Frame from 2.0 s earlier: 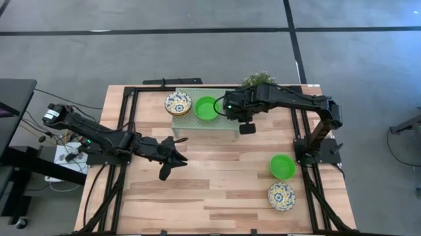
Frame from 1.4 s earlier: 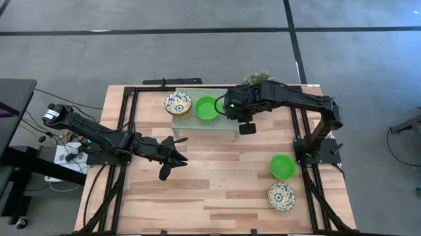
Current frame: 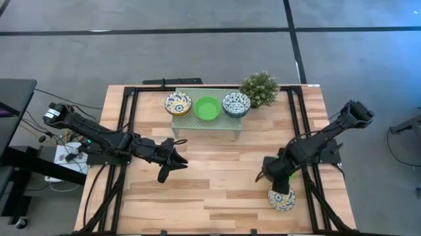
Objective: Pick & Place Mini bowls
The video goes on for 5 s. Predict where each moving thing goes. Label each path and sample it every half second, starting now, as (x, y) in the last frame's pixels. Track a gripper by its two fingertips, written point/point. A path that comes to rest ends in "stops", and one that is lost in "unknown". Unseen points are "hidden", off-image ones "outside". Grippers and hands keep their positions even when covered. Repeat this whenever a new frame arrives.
yellow floral patterned bowl: (282, 197) (282, 197) (281, 196) (280, 196) (280, 196) (271, 198) (242, 177) (228, 163) (228, 161) (227, 161) (223, 161)
robot's left gripper: (188, 163)/(187, 167) (188, 163)/(187, 167) (188, 163)/(187, 167) (188, 163)/(188, 167) (188, 163)/(188, 167) (188, 163)/(188, 166) (190, 163)/(189, 167) (204, 171)/(202, 175) (217, 169)/(212, 177) (220, 166)/(216, 172) (218, 168)/(218, 169)
robot's right gripper: (279, 180)/(279, 175) (273, 191)/(272, 186) (273, 191)/(273, 186) (272, 192)/(272, 188) (272, 186)/(271, 182) (270, 184)/(269, 183) (241, 170)/(241, 169) (233, 151)/(233, 151) (233, 152)/(234, 152) (232, 154)/(233, 154) (227, 152)/(229, 151)

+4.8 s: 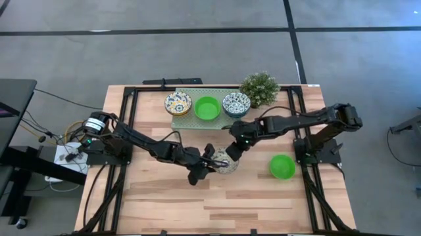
yellow floral patterned bowl: (225, 161) (221, 161) (209, 167) (192, 136) (174, 105) (175, 100) stops
robot's left gripper: (219, 166)/(217, 169) (216, 173)/(216, 173) (205, 179)/(205, 179) (186, 141)/(186, 141) (175, 112)/(175, 112) (178, 114)/(178, 115) (177, 110)/(177, 111) (177, 110)/(177, 112) (181, 111)/(182, 117) (189, 130)/(188, 136) (188, 143)/(187, 149)
robot's right gripper: (230, 154)/(230, 154) (225, 152)/(227, 150) (228, 164)/(228, 161) (242, 152)/(242, 148) (241, 150)/(242, 146) (240, 146)/(241, 142) (240, 144)/(241, 140) (240, 144)/(241, 140) (240, 144)/(241, 140) (235, 142)/(236, 138) (246, 155)/(247, 151)

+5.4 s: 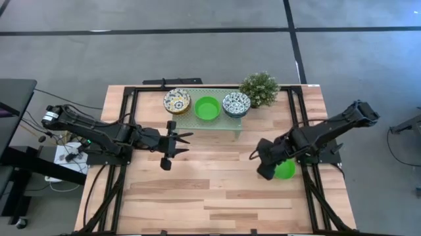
green plastic bowl: (282, 167) (282, 167) (282, 167) (276, 163) (247, 144) (219, 125) (215, 117) (210, 110) (208, 106) stops
robot's left gripper: (190, 144)/(189, 149) (190, 143)/(189, 149) (190, 143)/(189, 149) (191, 143)/(190, 149) (191, 146)/(190, 152) (189, 154)/(188, 159) (189, 154)/(188, 159) (189, 154)/(188, 159) (189, 154)/(188, 159) (190, 148)/(189, 154) (184, 133)/(184, 139)
robot's right gripper: (262, 166)/(264, 162) (272, 172)/(277, 167) (271, 176)/(275, 171) (266, 179)/(266, 178) (238, 166)/(237, 166) (225, 138)/(225, 138) (212, 121)/(212, 121) (212, 116)/(212, 116) (213, 117)/(213, 115) (212, 114)/(211, 109) (236, 118)/(235, 113)

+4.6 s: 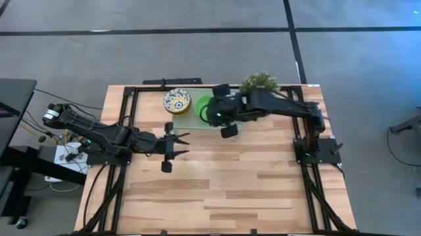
robot's left gripper: (190, 145)/(189, 150) (180, 132)/(181, 136) (156, 129)/(156, 129) (155, 140)/(155, 141) (153, 140)/(153, 140) (156, 143)/(156, 143) (159, 140)/(158, 140) (164, 137)/(164, 138) (160, 138)/(160, 139) (165, 142)/(165, 143) (162, 138)/(162, 138)
robot's right gripper: (215, 112)/(214, 107) (239, 118)/(239, 114) (252, 132)/(252, 128) (256, 134)/(256, 130) (264, 132)/(264, 128) (266, 131)/(266, 128) (266, 127)/(266, 124) stops

